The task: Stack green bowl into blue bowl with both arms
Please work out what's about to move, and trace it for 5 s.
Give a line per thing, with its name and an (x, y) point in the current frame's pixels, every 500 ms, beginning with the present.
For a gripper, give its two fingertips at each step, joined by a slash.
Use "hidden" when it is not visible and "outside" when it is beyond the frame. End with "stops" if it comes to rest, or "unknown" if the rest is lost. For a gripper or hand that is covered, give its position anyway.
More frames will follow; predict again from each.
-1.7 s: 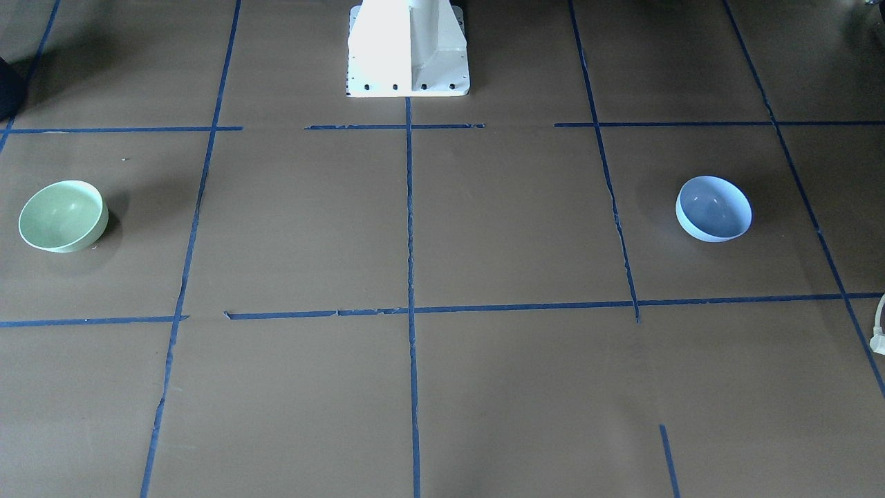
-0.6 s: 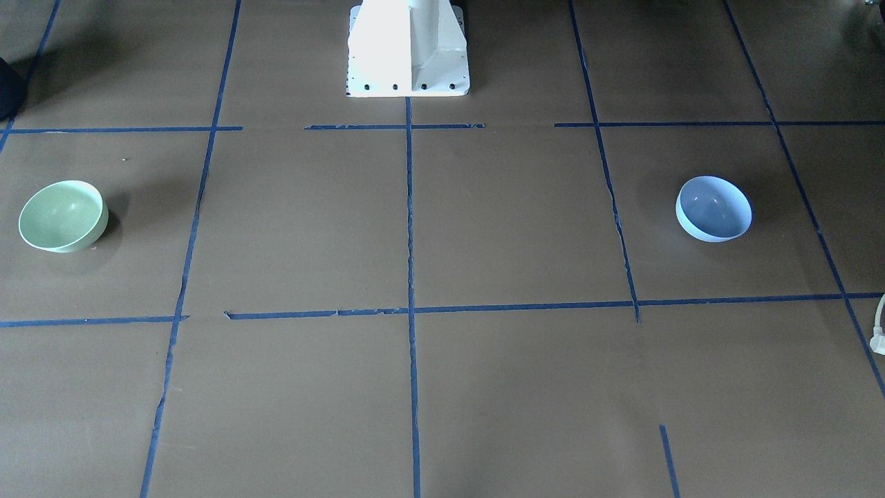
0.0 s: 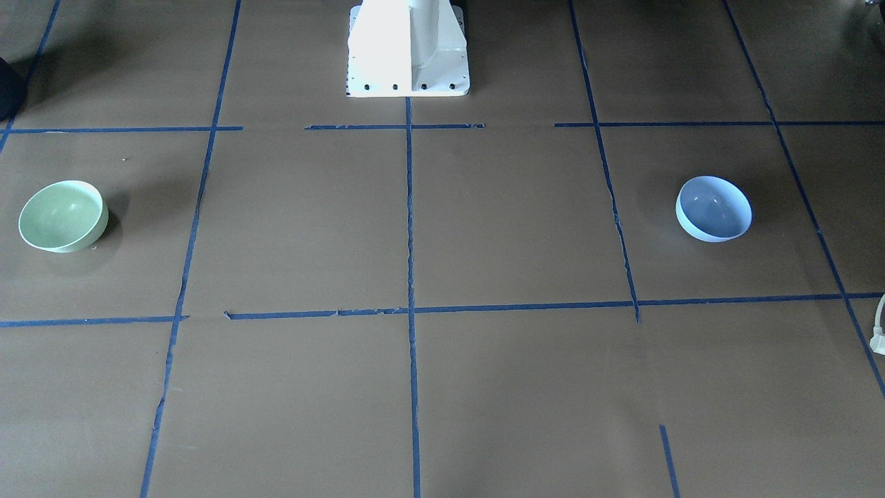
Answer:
blue bowl: (714, 209) (714, 209) (714, 209) (714, 209) (714, 209) (701, 213) (673, 222) (602, 221) (513, 217) (424, 212) (411, 213)
robot's left gripper: outside outside/(878, 141) (841, 175)/(798, 169) (797, 196)/(755, 192) (778, 216)/(736, 211) (750, 218)/(723, 213) (712, 227)/(710, 226) (574, 218)/(572, 217) (466, 216)/(463, 215) (446, 219)/(443, 219) (443, 218)/(439, 218)

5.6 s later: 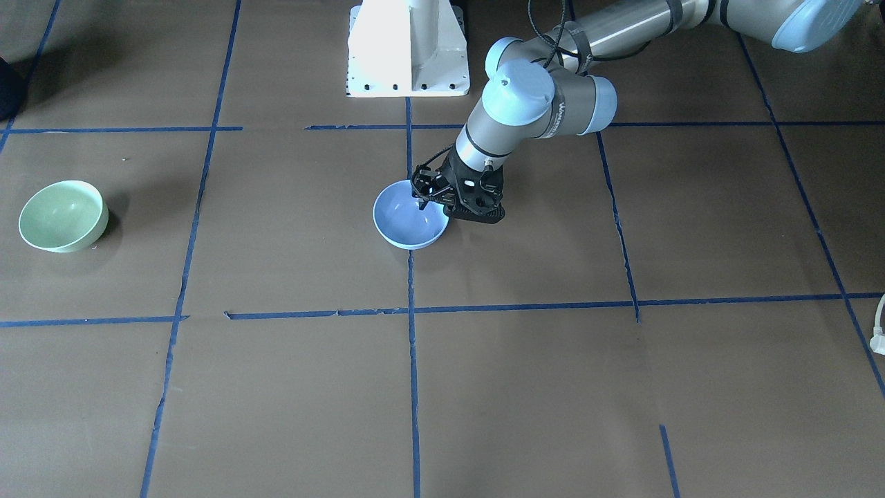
green bowl: (64, 216) (64, 216) (64, 216) (79, 215) (182, 210) (286, 204) (370, 200) (405, 197) (419, 201) (416, 207) (413, 209)
robot's left gripper: (455, 214)/(423, 209) (521, 212)/(474, 207) (617, 199)/(572, 190) (640, 192)/(595, 183) stops
robot's right gripper: outside outside (25, 213)/outside (68, 225)/(37, 225) (76, 226)/(74, 226) (214, 218)/(212, 218) (362, 202)/(359, 202) (394, 194)/(391, 194) (393, 205)/(390, 204) (392, 206)/(390, 205) (402, 207)/(372, 202)

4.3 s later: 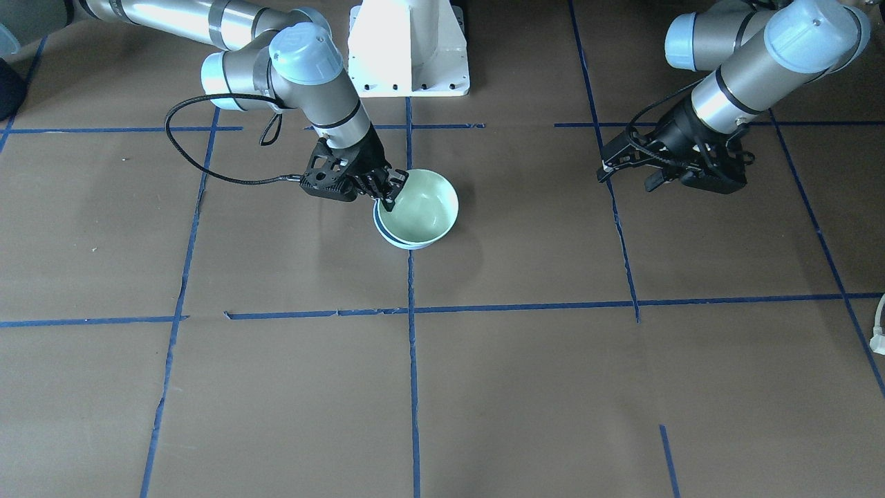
robot's left gripper: (643, 189)/(598, 180) (643, 188)/(598, 180) (644, 188)/(599, 179) (688, 189)/(643, 180) (811, 185)/(760, 170) outside/(883, 154) outside outside outside outside outside
robot's right gripper: (392, 206)/(390, 206) (394, 207)/(384, 205) (390, 202)/(348, 195) (276, 188)/(232, 183) (112, 179)/(60, 184) outside outside stops

